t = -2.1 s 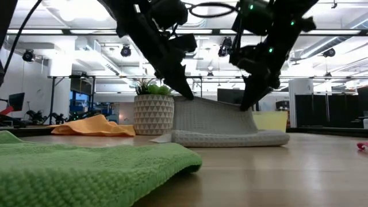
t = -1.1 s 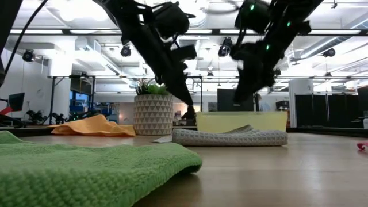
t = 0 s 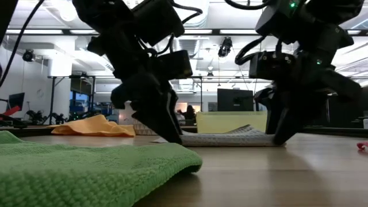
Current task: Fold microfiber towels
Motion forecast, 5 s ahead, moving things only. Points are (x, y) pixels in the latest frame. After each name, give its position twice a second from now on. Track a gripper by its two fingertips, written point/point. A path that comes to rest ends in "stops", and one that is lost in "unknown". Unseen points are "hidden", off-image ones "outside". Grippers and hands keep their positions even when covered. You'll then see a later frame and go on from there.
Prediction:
gray waffle towel: (229, 138) (228, 132) (226, 127) (224, 128) (221, 130) (220, 135) (220, 135) (221, 136) (224, 138) stops
robot's left gripper: (179, 142)/(177, 144) (156, 121)/(155, 121) (175, 100)/(175, 100) (179, 110)/(179, 110) (185, 115)/(185, 115) (183, 109)/(187, 112) (184, 123)/(185, 124) (178, 141)/(178, 141) (190, 99)/(190, 99) (192, 121)/(189, 118) (192, 121)/(192, 120)
robot's right gripper: (277, 147)/(270, 145) (283, 99)/(283, 99) (276, 108)/(275, 108) (267, 123)/(266, 123) (260, 128)/(260, 128) (245, 104)/(249, 106) (248, 120)/(251, 122) (250, 132)/(251, 132) (253, 82)/(253, 82) (281, 121)/(268, 122) (256, 122)/(243, 116)

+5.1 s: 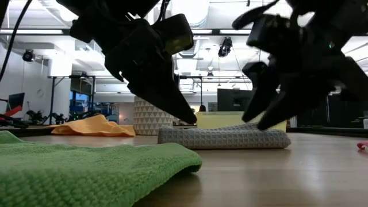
gray waffle towel: (224, 138) (217, 139) (218, 138) (225, 114) (205, 82) (209, 87) (211, 92) (212, 98) (213, 107) (214, 115) (219, 119)
robot's left gripper: (193, 121)/(193, 120) (192, 121)/(194, 120) (186, 122)/(190, 119) (172, 61)/(172, 48) (167, 38)/(167, 22) (159, 45)/(158, 31) (165, 54)/(167, 45) (167, 58)/(171, 50) stops
robot's right gripper: (260, 132)/(246, 124) (230, 151)/(220, 137) (224, 149)/(223, 148) (233, 94)/(233, 94) (210, 58)/(210, 58) (209, 69)/(209, 69) (216, 76)/(216, 76) (196, 87)/(196, 87) (211, 102)/(211, 102) (221, 113)/(221, 113) (228, 117)/(228, 117)

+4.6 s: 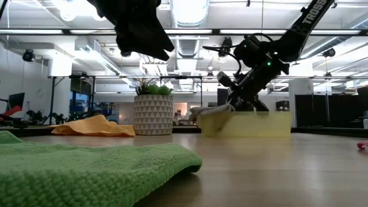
gray waffle towel: (214, 117) (220, 120) (224, 124) (226, 126) (228, 127) stops
orange microfiber towel: (94, 127) (94, 127) (94, 127) (94, 127) (94, 127) (94, 127) (94, 127) (95, 127) (95, 127) (95, 128) (104, 118)
robot's left gripper: (167, 58)/(172, 50) (167, 58)/(172, 50) (167, 58)/(172, 50) (167, 58)/(172, 50) (169, 56)/(174, 48) (169, 56)/(174, 48) (164, 58)/(169, 52) (125, 88)/(126, 90) (119, 121)/(119, 124) (118, 137)/(118, 138) (133, 82)/(133, 82)
robot's right gripper: (223, 114)/(223, 114) (230, 119)/(230, 119) (234, 122)/(237, 123) (231, 105)/(238, 108) (223, 117)/(224, 117) (216, 111)/(216, 111) (215, 103)/(215, 103) (230, 34)/(230, 34) (236, 29)/(236, 29) (233, 15)/(233, 15) (226, 6)/(226, 6)

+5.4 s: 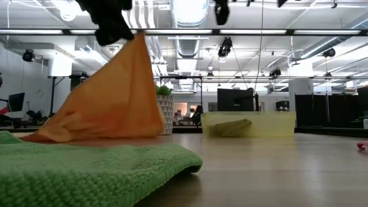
orange microfiber towel: (112, 103) (110, 97) (128, 94) (127, 91) (124, 91) (122, 92) (126, 91) (131, 89) (165, 76) (187, 55) (200, 60)
robot's left gripper: (133, 38)/(133, 38) (141, 15)/(141, 15) (144, 7)/(144, 7) (134, 4)/(134, 4) (134, 3)/(134, 3) (135, 1)/(135, 1) outside outside outside outside (154, 3)/(154, 3)
robot's right gripper: outside (136, 6)/(143, 17) (150, 40)/(159, 43) (148, 23)/(155, 28) (148, 20)/(155, 25) (149, 30)/(156, 34) (165, 82)/(171, 83) (185, 100)/(186, 100) (221, 31)/(221, 31) (236, 5)/(236, 5) (234, 3)/(234, 3)

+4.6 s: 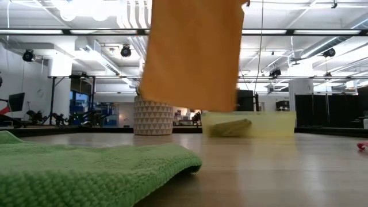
orange microfiber towel: (193, 49) (201, 63) (212, 74) (253, 98) (243, 107) (246, 114) (252, 121) (265, 115) (267, 109) (267, 122) (266, 122)
robot's left gripper: outside (154, 13)/(154, 13) (131, 40)/(131, 40) (99, 60)/(99, 60) (145, 40)/(145, 40) (203, 50)/(204, 29) (234, 69)/(247, 55) (222, 88)/(236, 84) (207, 88)/(220, 88) (206, 68)/(213, 71) (215, 93)/(215, 102)
robot's right gripper: outside (237, 13)/(237, 13) (282, 18)/(282, 18) outside (272, 33)/(272, 33) (250, 53)/(250, 53) (261, 75)/(261, 75) (260, 56)/(260, 56) (276, 23)/(276, 23) (271, 77)/(271, 77) (264, 87)/(264, 87)

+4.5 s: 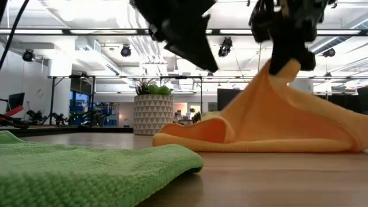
orange microfiber towel: (267, 122) (266, 122) (265, 123) (265, 124) (232, 107) (207, 81) (191, 68) (190, 104) (204, 109) (195, 119) (191, 124)
robot's left gripper: (206, 68)/(213, 71) (215, 93)/(215, 102) (221, 109)/(209, 125) (232, 98)/(226, 109) (184, 65)/(184, 65) (154, 19)/(154, 19) (142, 31)/(142, 31) (59, 97)/(59, 97) (87, 90)/(87, 90) (96, 112)/(96, 112) (114, 112)/(114, 112)
robot's right gripper: (271, 77)/(271, 77) (264, 87)/(264, 87) (263, 87)/(263, 87) (260, 84)/(260, 84) (250, 60)/(250, 60) (234, 8)/(234, 8) (238, 15)/(238, 15) (335, 85)/(335, 85) (282, 58)/(282, 58) (262, 89)/(262, 89) (252, 106)/(252, 106)

